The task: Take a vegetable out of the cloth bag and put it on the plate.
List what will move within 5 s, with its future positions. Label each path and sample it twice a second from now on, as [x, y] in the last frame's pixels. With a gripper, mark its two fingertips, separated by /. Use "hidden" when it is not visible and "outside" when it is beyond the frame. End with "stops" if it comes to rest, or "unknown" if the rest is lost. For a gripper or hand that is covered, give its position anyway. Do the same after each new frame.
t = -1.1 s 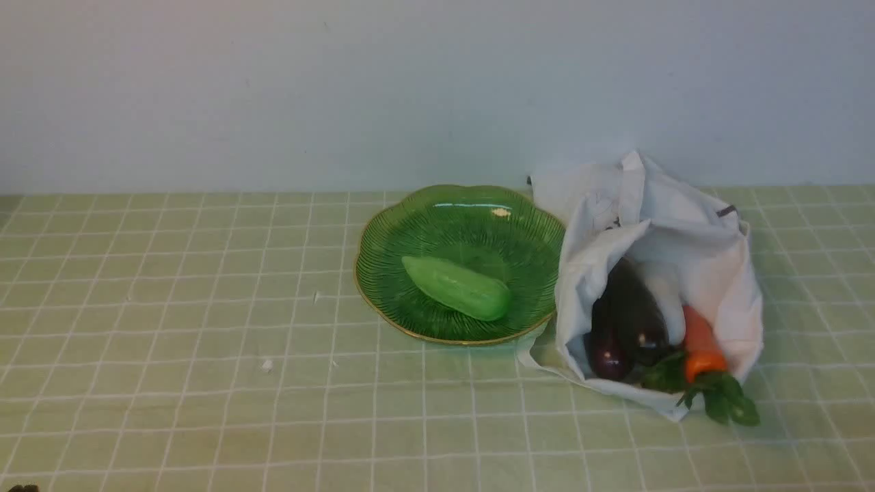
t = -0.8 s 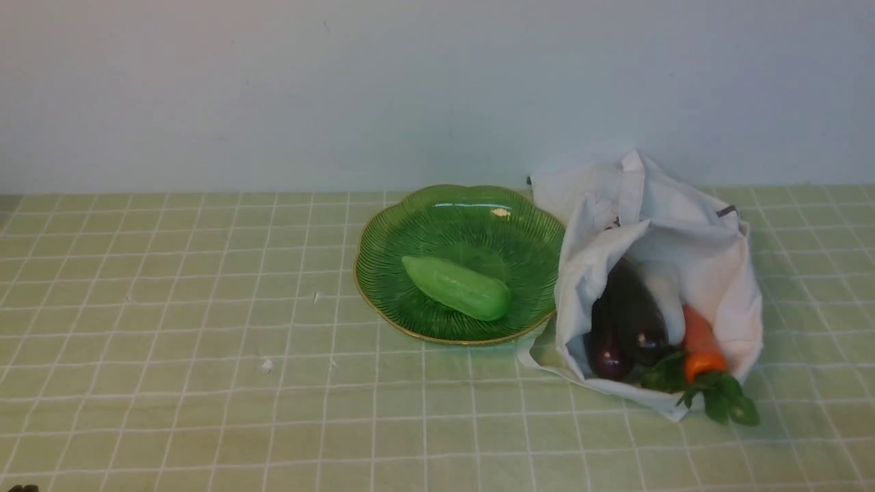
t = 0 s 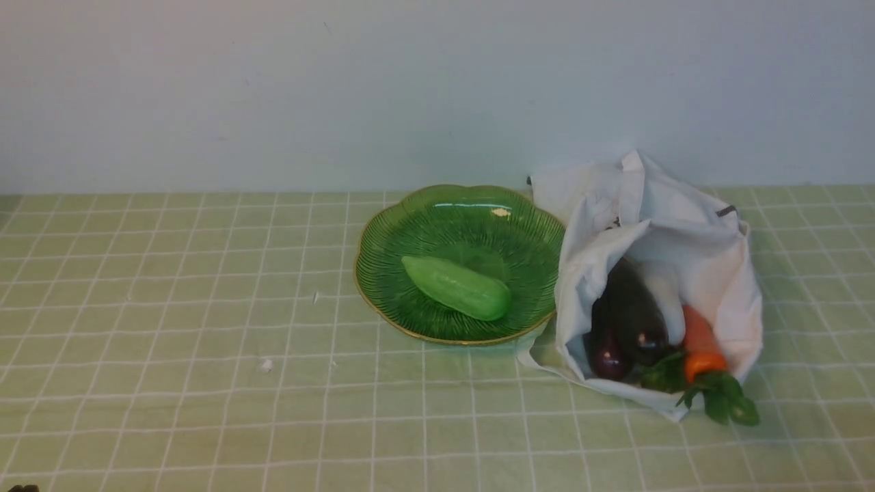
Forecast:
dark purple eggplant: [634, 309] [634, 309] [634, 309] [634, 309] [634, 309] [645, 306] [678, 299] [711, 292] [643, 247] [510, 239] [498, 246]
robot's right gripper: outside outside outside outside [720, 328]/[720, 328] [655, 325]/[667, 323] [616, 344]/[669, 333] [700, 333]/[744, 321] [636, 260]/[680, 258] [489, 259]/[523, 250] [492, 260]/[541, 239]

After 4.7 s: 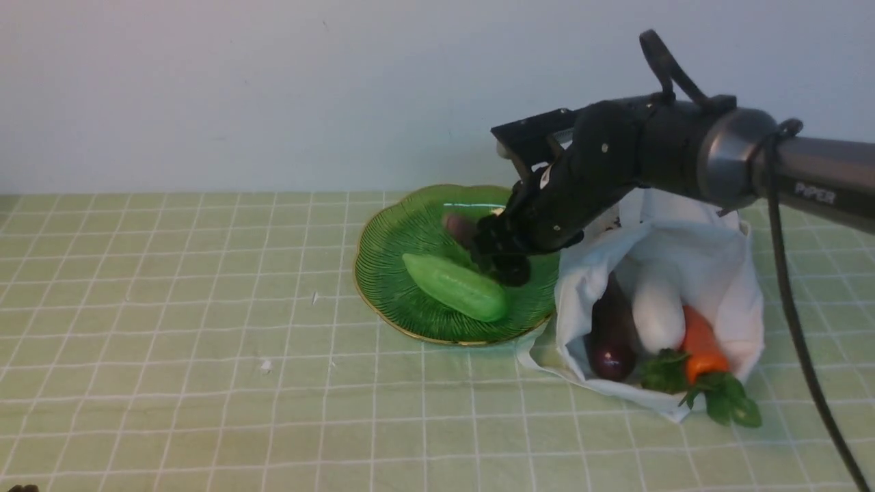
dark purple eggplant: [489, 250] [505, 243] stops
robot's right gripper: [485, 262]/[522, 247] [507, 203]/[551, 186] outside outside outside outside outside outside outside stops

